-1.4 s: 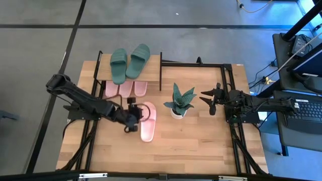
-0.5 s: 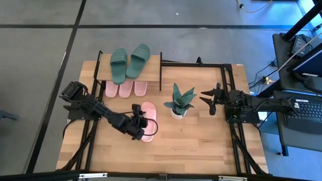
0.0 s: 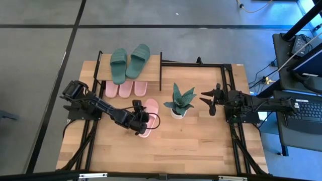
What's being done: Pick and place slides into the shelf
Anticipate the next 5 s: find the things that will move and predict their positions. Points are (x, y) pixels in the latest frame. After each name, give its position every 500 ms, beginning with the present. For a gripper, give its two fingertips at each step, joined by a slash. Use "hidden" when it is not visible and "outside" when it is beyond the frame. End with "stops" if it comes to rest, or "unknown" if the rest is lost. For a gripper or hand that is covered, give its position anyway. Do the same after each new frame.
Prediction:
pink slide sandal: (148, 118) (149, 115) (150, 112) (151, 108) (151, 103) (152, 98) stops
robot's left gripper: (146, 108)/(147, 112) (147, 110)/(147, 115) (147, 108)/(147, 109) (148, 98)/(148, 98) (151, 96)/(151, 96) (148, 92)/(148, 92) (148, 87)/(148, 87) (148, 88)/(148, 89) (147, 88)/(149, 92) (147, 89)/(149, 94) (143, 91)/(145, 96)

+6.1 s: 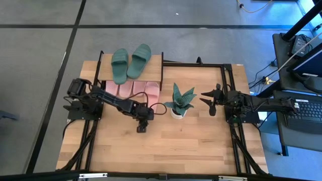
pink slide sandal: (152, 96) (153, 88) (154, 82) stops
robot's left gripper: (149, 119)/(148, 124) (149, 108)/(150, 113) (152, 101)/(153, 105) (152, 99)/(153, 104) (151, 99)/(153, 103) (153, 101)/(153, 107) (138, 94)/(137, 99) (130, 93)/(130, 98) (128, 93)/(128, 99) stops

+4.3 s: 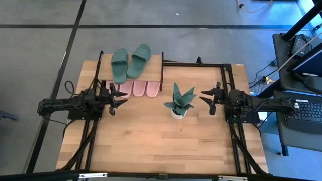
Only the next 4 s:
robot's right gripper: (199, 97)/(201, 92) (199, 96)/(200, 91) (204, 89)/(206, 85) stops

